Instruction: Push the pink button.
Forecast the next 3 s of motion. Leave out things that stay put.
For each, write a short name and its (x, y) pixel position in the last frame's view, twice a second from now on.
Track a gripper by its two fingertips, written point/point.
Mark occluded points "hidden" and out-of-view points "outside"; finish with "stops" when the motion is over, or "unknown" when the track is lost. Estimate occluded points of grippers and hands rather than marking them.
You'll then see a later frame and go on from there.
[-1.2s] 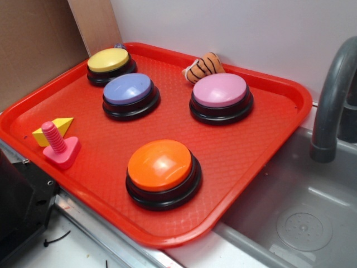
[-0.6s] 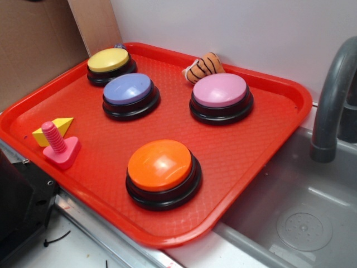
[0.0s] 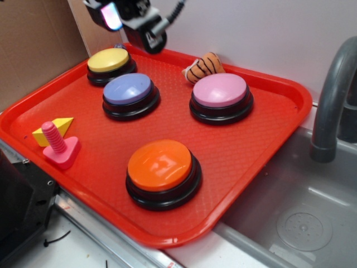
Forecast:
robot's right gripper: (125, 30)/(157, 45) (134, 38)/(165, 55) (201, 67)/(224, 87) (220, 79)/(246, 99) (212, 82)/(238, 102) (216, 81)/(242, 102) (200, 64)/(226, 84)

